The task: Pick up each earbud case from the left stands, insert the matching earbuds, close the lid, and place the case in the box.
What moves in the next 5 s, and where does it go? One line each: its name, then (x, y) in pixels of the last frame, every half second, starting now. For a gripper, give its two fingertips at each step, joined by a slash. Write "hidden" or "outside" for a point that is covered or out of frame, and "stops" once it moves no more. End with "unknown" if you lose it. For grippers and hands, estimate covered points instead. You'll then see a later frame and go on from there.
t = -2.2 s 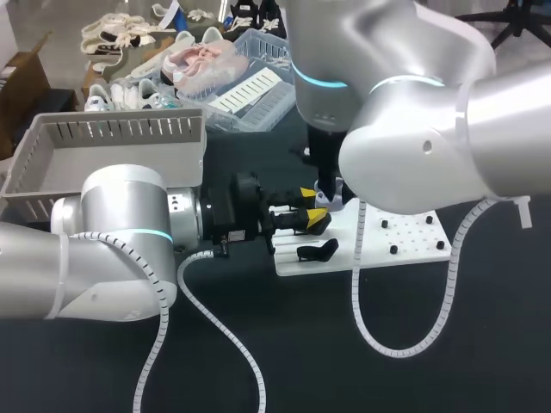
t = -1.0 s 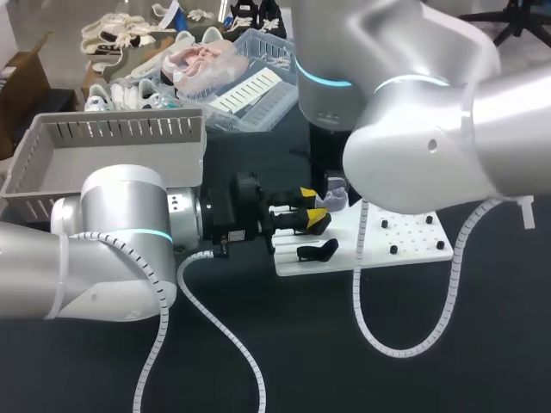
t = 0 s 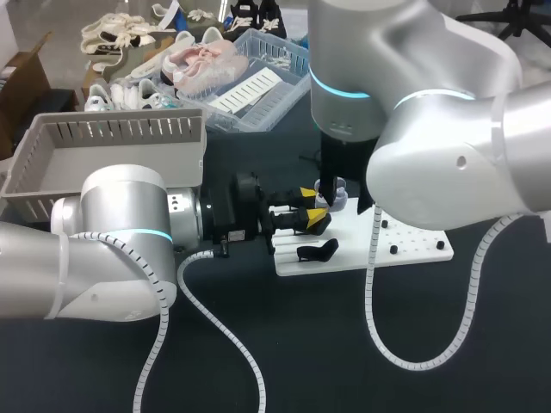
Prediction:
robot's right gripper: (337, 204)/(361, 210) (338, 202)/(362, 209) (344, 211)/(386, 221) (396, 211)/(452, 224) (408, 208)/(448, 208) (391, 207)/(421, 208) (376, 205)/(407, 206) (370, 205)/(395, 207) (371, 202)/(393, 205) (372, 200)/(390, 203) (376, 201)/(391, 204)

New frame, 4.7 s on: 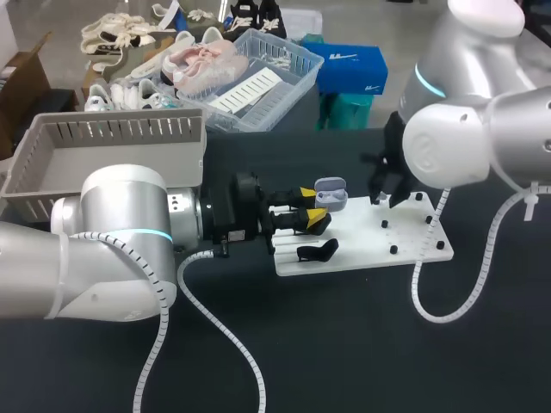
lavender earbud: (380, 196) (380, 196) (382, 197) (384, 194) (392, 191) hidden hidden hidden hidden hidden hidden
robot's right gripper: (375, 202)/(390, 205) (376, 200)/(390, 203) (379, 201)/(386, 203) (381, 196)/(389, 197) (391, 194)/(398, 196) (414, 212)/(422, 212) (421, 231)/(429, 229) (389, 211)/(396, 207) (354, 200)/(359, 194) (332, 207)/(337, 200) (329, 201)/(334, 194)

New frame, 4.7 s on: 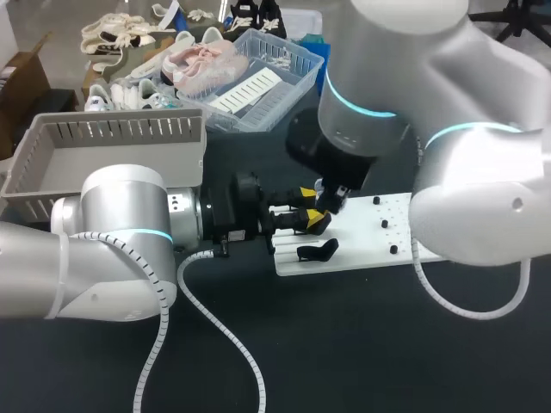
robot's right gripper: (333, 209)/(337, 201) (326, 196)/(331, 190) (328, 194)/(333, 188) (329, 197)/(334, 191) (329, 197)/(334, 191) (330, 196)/(335, 190) (329, 196)/(334, 190) (328, 196)/(333, 190) (325, 195)/(333, 186) (329, 168)/(339, 158) (333, 164)/(343, 156)

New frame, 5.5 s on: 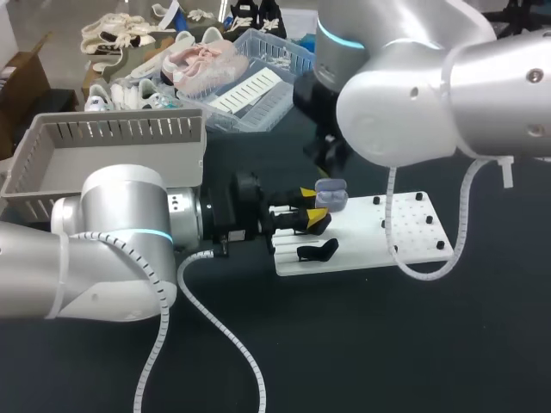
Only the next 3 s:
lavender earbud case: (331, 196) (331, 200) (272, 181) (212, 163) (180, 153) (177, 158) (184, 169)
robot's left gripper: (321, 199)/(325, 211) (321, 199)/(325, 211) (292, 182)/(296, 193) (210, 163)/(215, 174) (158, 150)/(165, 158) (168, 145)/(174, 153) (158, 130)/(177, 155)
robot's right gripper: (329, 174)/(338, 167) (337, 181)/(348, 173) (370, 195)/(382, 187) (391, 200)/(404, 194) (417, 205)/(431, 200) (425, 207)/(439, 203) (426, 210)/(441, 206)

